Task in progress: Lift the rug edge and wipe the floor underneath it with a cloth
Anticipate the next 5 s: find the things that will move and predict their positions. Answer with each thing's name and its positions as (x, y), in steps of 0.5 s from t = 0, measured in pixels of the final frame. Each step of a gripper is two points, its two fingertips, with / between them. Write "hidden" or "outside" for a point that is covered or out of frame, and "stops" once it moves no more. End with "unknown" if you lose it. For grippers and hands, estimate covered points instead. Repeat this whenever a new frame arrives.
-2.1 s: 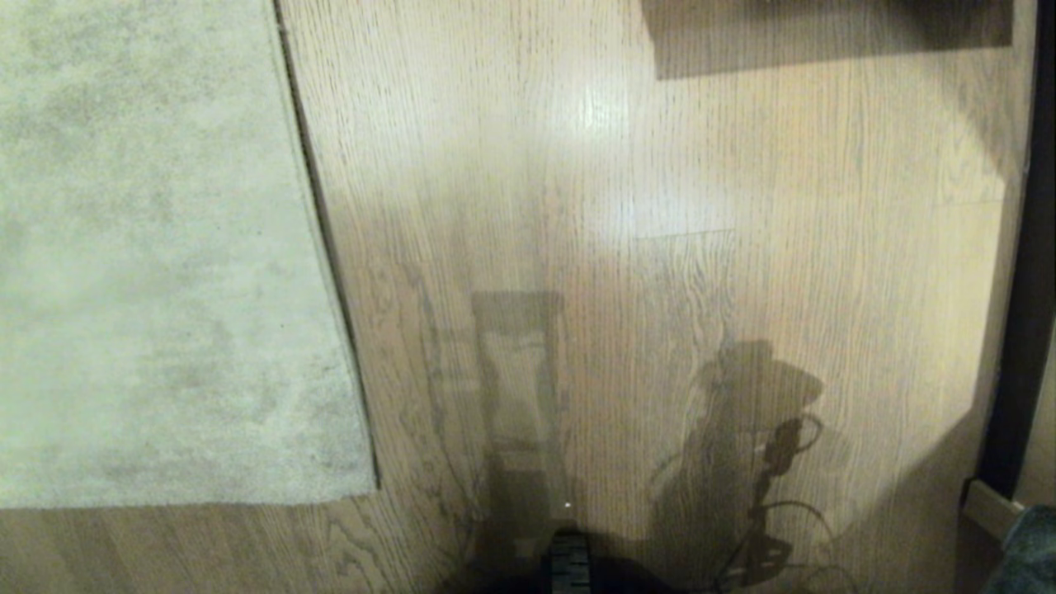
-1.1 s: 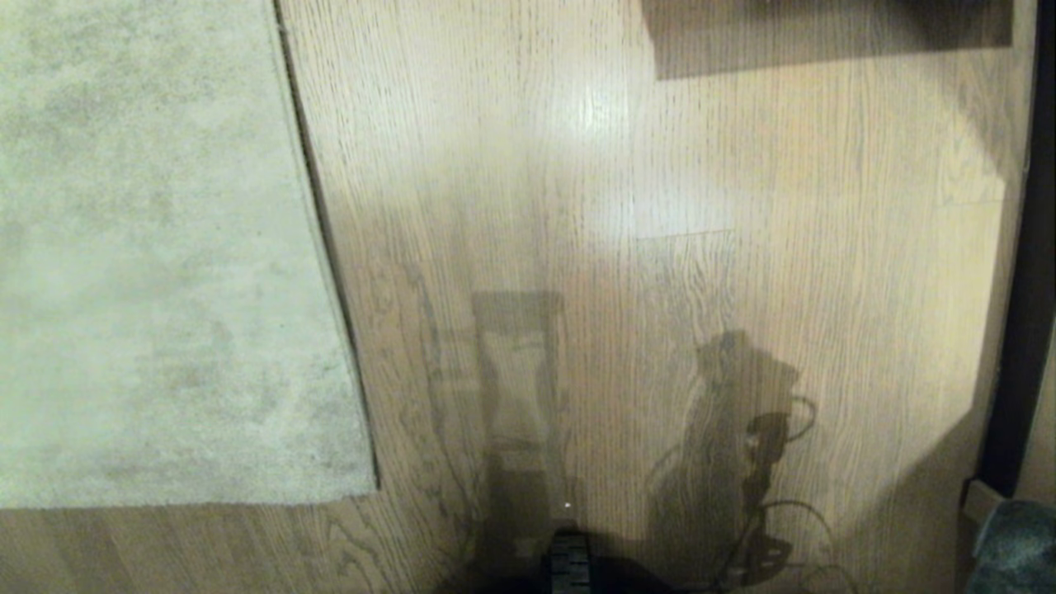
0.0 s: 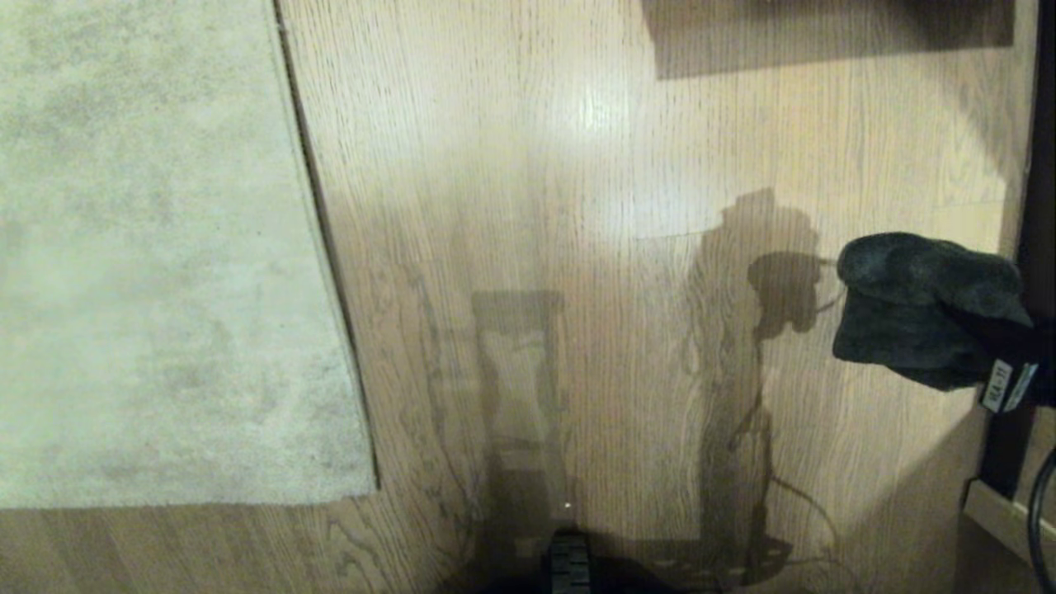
dark grey cloth: (929, 310) (865, 298) (799, 259) stops
robot's right gripper: (915, 300)/(922, 298) (852, 296)/(859, 294) (807, 304)/(849, 295) (795, 321)/(862, 306) (810, 306)/(893, 288) (869, 333)/(933, 318) (941, 360)/(944, 359) (1044, 471)/(1047, 470) (1050, 558)/(1052, 558) outside outside

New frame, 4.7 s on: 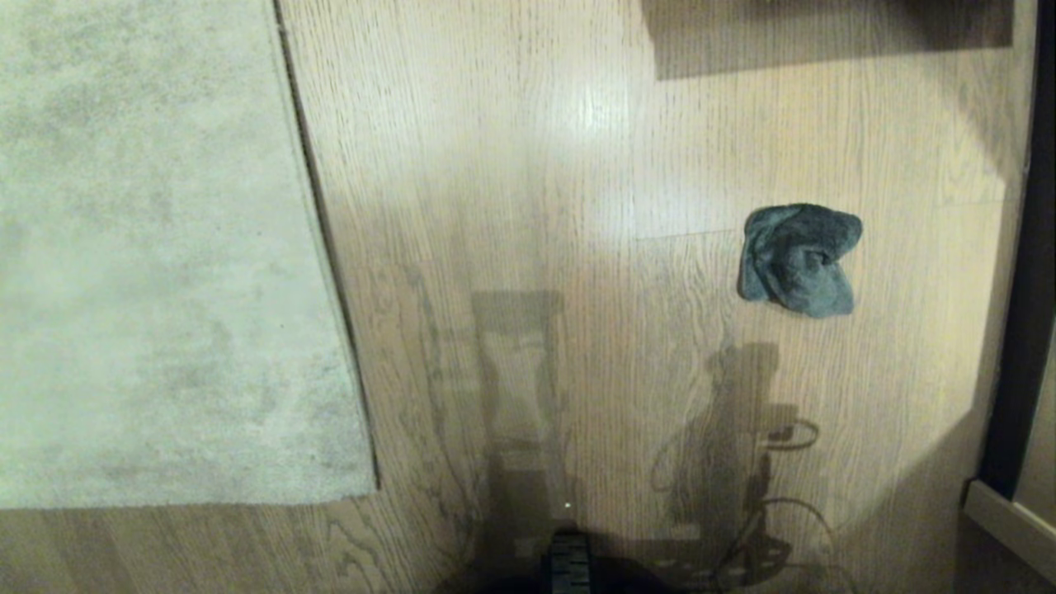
dark grey cloth: (800, 259) (800, 259) (800, 259) (800, 259) (800, 259) (800, 259) (800, 259) (785, 270) (764, 287) (745, 309) (733, 330)

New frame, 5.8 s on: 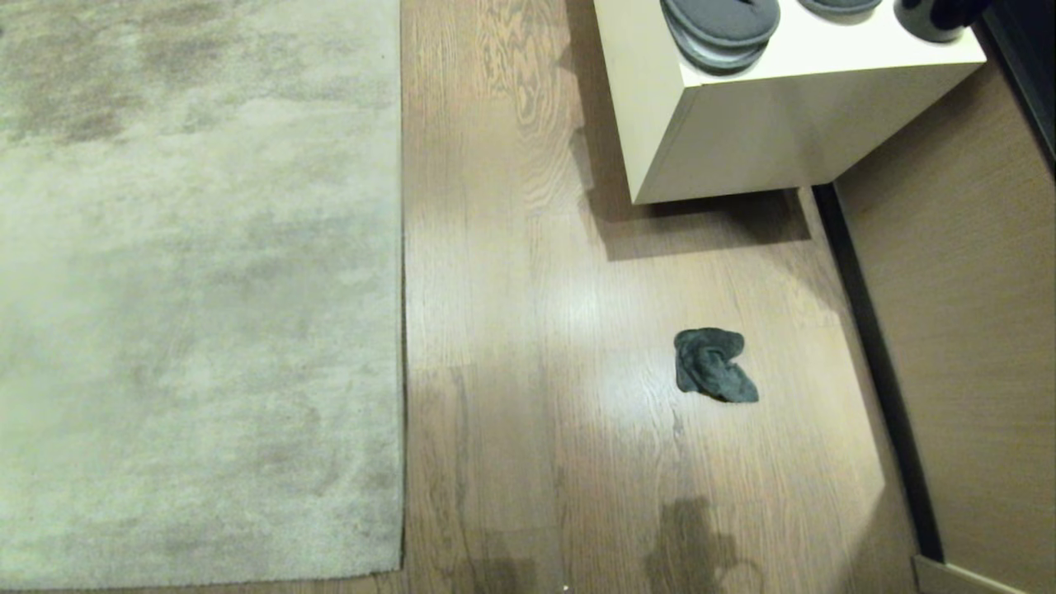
dark grey cloth: (713, 365) (706, 387) (698, 408) (694, 431) (690, 455) (689, 480) (687, 500) (687, 516) stops

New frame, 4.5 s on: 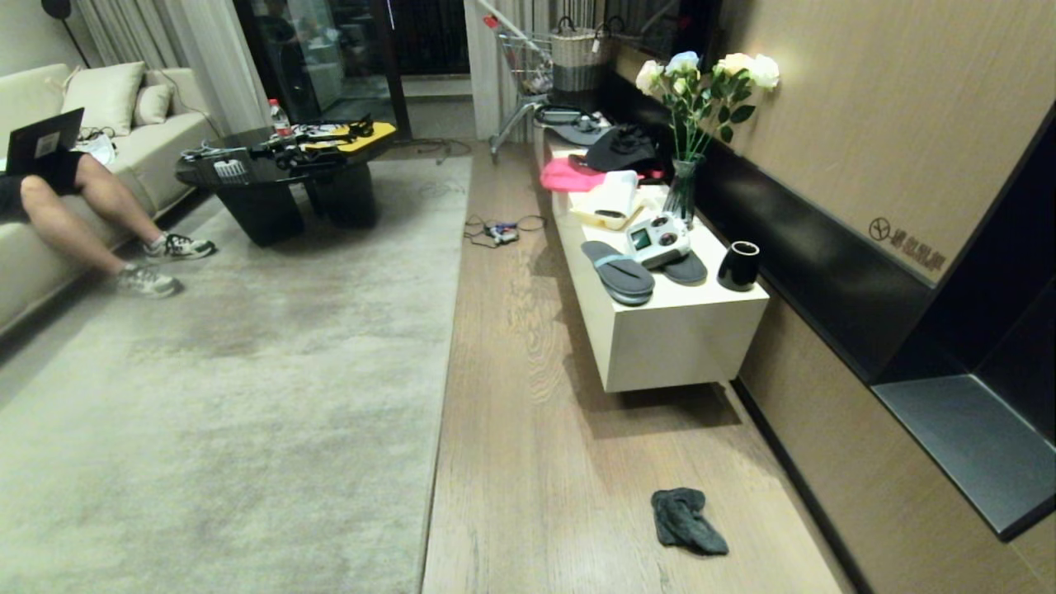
dark grey cloth: (686, 520) (686, 520) (686, 520) (686, 520) (683, 527) (679, 537) (673, 549) (668, 562) (664, 571) stops

